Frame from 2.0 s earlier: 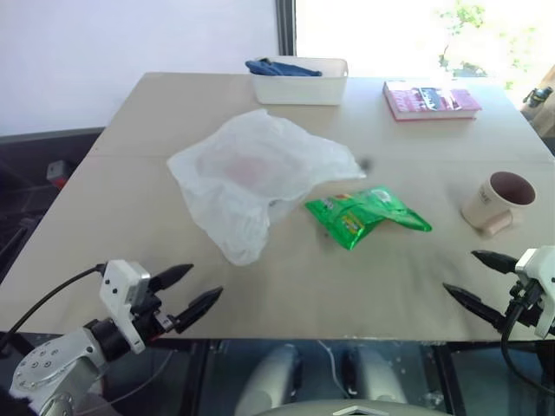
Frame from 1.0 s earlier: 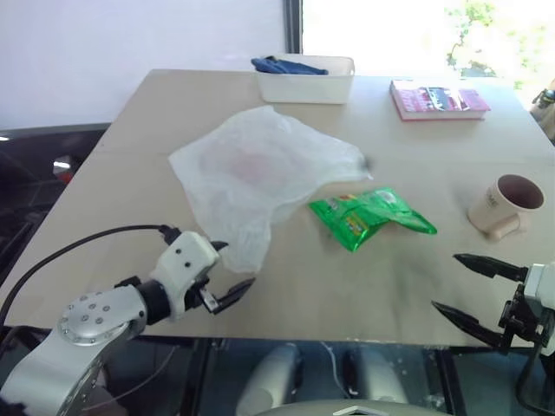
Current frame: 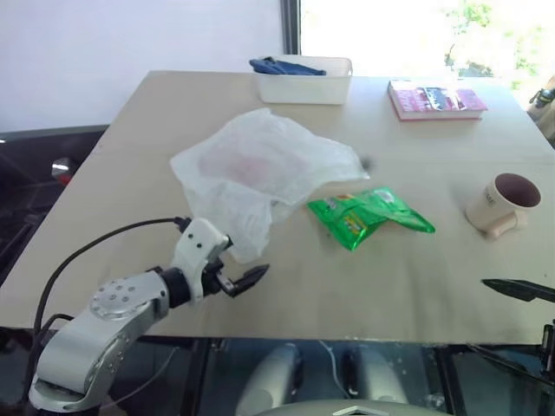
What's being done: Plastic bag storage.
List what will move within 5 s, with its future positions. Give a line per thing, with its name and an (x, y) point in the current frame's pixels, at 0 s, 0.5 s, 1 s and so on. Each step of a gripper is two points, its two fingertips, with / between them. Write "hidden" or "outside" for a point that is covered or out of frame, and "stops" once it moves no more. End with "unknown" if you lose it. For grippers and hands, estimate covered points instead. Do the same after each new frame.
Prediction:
white plastic bag: (258, 177) (258, 177) (259, 176) (260, 173) (261, 169) (258, 157) (255, 156) (257, 133) (254, 135) (253, 138) (253, 142)
green snack packet: (368, 215) (368, 215) (368, 215) (368, 215) (368, 215) (368, 215) (360, 215) (342, 199) (340, 186) (335, 176) (334, 173)
pink mug: (502, 205) (502, 205) (502, 205) (502, 205) (502, 205) (502, 205) (502, 205) (493, 197) stops
left gripper: (236, 240)/(270, 265) (238, 240)/(273, 264) (240, 237)/(275, 261) (242, 230)/(273, 251) (251, 219)/(266, 225) (221, 168)/(225, 170) (214, 153)/(218, 154) (228, 119)/(232, 121) (216, 100)/(219, 102) (211, 101)/(214, 104) (212, 109)/(216, 112)
right gripper: (481, 281)/(466, 344) (472, 244)/(452, 311) (442, 209)/(422, 274) (432, 210)/(412, 276) (420, 211)/(400, 276) (387, 211)/(369, 255) (376, 210)/(373, 224) (361, 190)/(357, 198) (359, 177)/(356, 185) (355, 167)/(353, 174) (353, 162)/(351, 169)

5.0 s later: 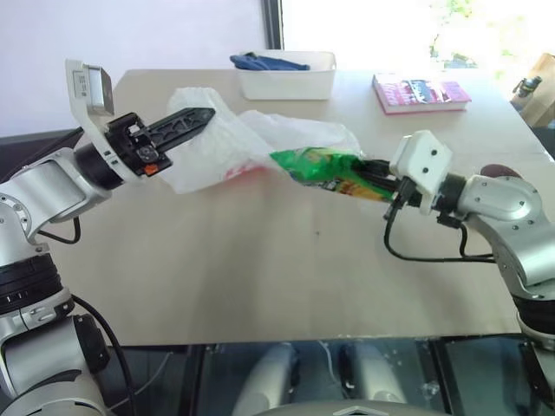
white plastic bag: (253, 142) (255, 149) (240, 149) (242, 159) (244, 168) (249, 169) (264, 171) (245, 176) (258, 161) (262, 155) (263, 155)
green snack packet: (334, 173) (323, 172) (327, 171) (308, 172) (288, 173) (264, 160) (255, 156) (261, 160) (272, 161) stops
pink mug: (493, 197) (493, 197) (493, 197) (491, 196) (489, 195) (487, 194) (480, 191) (480, 191) (480, 191) (489, 196) (491, 197)
left gripper: (212, 109)/(216, 112) (218, 131)/(221, 133) (190, 124)/(193, 127) (209, 138)/(212, 141) (227, 152)/(231, 155) (262, 158)/(266, 160) (326, 171)/(330, 173) (298, 204)/(303, 206) (271, 164)/(274, 166) (245, 139)/(248, 141) (250, 139)/(253, 141)
right gripper: (353, 162)/(351, 169) (338, 161)/(336, 167) (344, 159)/(342, 166) (322, 161)/(320, 168) (300, 163)/(298, 170) (280, 154)/(279, 161) (282, 161)/(279, 170) (266, 160)/(262, 169) (279, 146)/(265, 176) (415, 153)/(384, 180) (512, 178)/(482, 192)

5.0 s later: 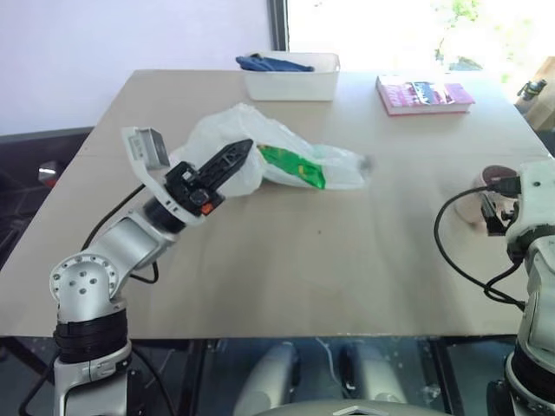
white plastic bag: (263, 155) (265, 156) (249, 151) (227, 149) (226, 168) (239, 173) (235, 184) (251, 175) (293, 153) (334, 130) (347, 146)
green snack packet: (276, 164) (276, 164) (269, 162) (261, 163) (259, 175) (251, 180) (253, 182) (273, 177) (319, 162) (364, 147) (379, 167)
pink mug: (491, 197) (491, 197) (417, 184) (311, 165) (263, 140) (221, 159) hidden hidden hidden hidden (318, 143)
left gripper: (250, 139)/(253, 141) (256, 142)/(260, 144) (231, 131)/(234, 133) (204, 130)/(208, 132) (238, 184)/(241, 186) (251, 167)/(255, 170) (244, 155)/(247, 157) (244, 142)/(248, 145) (251, 122)/(255, 124) (259, 102)/(263, 104) (279, 158)/(284, 160)
right gripper: (512, 178)/(482, 192) (507, 190)/(487, 205) (433, 192)/(426, 201) (334, 174)/(328, 183) (288, 144)/(281, 157) (251, 154)/(242, 177) (288, 142)/(273, 178) (352, 127)/(331, 158) (398, 114)/(385, 134) (444, 101)/(438, 110) (435, 166)/(434, 171)

